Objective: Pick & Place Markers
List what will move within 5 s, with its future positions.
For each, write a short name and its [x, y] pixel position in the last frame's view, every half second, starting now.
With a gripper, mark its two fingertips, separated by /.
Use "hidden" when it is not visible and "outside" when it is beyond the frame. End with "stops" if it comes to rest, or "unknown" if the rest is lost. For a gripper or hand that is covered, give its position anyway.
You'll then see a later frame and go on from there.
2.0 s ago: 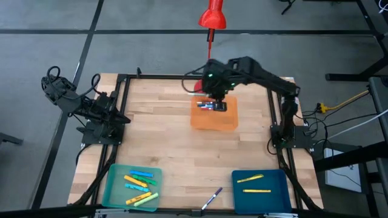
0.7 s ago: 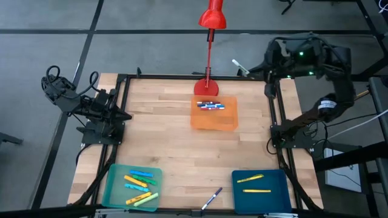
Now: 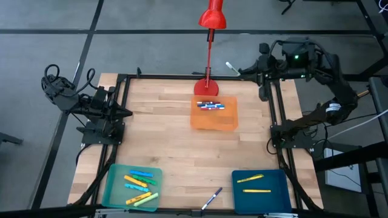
green marker with white end: [236, 70] [224, 88] [220, 102] [218, 108] [217, 110] [217, 114] [216, 122] stops
robot's right gripper: [239, 77]/[240, 75] [228, 92]/[228, 90] [225, 106]/[225, 105] [223, 112]/[223, 111] [222, 114]/[222, 113] [222, 116]/[222, 115] [221, 118]/[222, 114] [212, 124]/[212, 120] [213, 148]/[212, 145] [220, 168]/[218, 164] [219, 181]/[217, 177]

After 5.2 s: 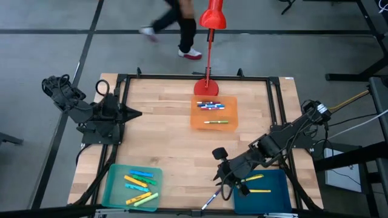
robot's left gripper: [142, 114]/[142, 114] [148, 107]/[148, 107] [153, 104]/[153, 104] [155, 106]/[155, 106] stops
robot's right gripper: [217, 185]/[215, 181] [216, 186]/[214, 183] [217, 187]/[214, 183] [217, 194]/[214, 188] [220, 199]/[216, 192] [220, 199]/[216, 192] [220, 197]/[216, 191] [216, 198]/[212, 193] [216, 200]/[213, 195] [220, 201]/[215, 195] [220, 199]/[215, 193]

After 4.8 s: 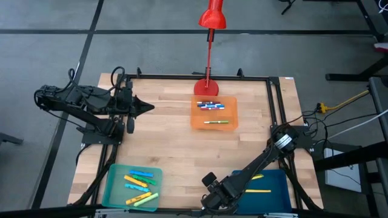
robot's right gripper: [220, 200]/[215, 193] [220, 199]/[215, 192] [219, 198]/[214, 191] [219, 197]/[215, 192] [218, 195]/[217, 194] [216, 194]/[216, 193] [215, 186]/[214, 185] [214, 177]/[213, 176] [212, 165]/[212, 164] [214, 142]/[214, 141] [215, 119]/[215, 117]

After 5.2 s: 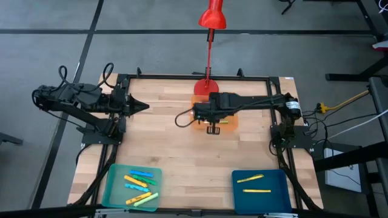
robot's left gripper: [150, 106]/[150, 106] [148, 105]/[148, 105] [148, 104]/[148, 105] [148, 104]/[148, 104] [148, 102]/[148, 103] [147, 95]/[147, 95] stops
robot's right gripper: [211, 116]/[211, 115] [213, 113]/[213, 112] [217, 112]/[217, 111] [217, 111]/[217, 110] [218, 115]/[218, 109] [214, 118]/[214, 116] [211, 117]/[211, 116] [216, 126]/[216, 126] [213, 131]/[213, 131] [209, 130]/[209, 130] [202, 131]/[202, 131]

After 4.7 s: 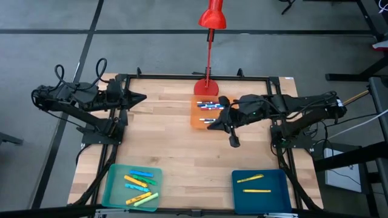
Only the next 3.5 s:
robot's right gripper: [209, 129]/[209, 129] [201, 134]/[201, 134] [223, 136]/[222, 136] [235, 130]/[235, 129] [240, 126]/[240, 126] [241, 124]/[241, 124] [243, 128]/[243, 128] [243, 128]/[243, 128]

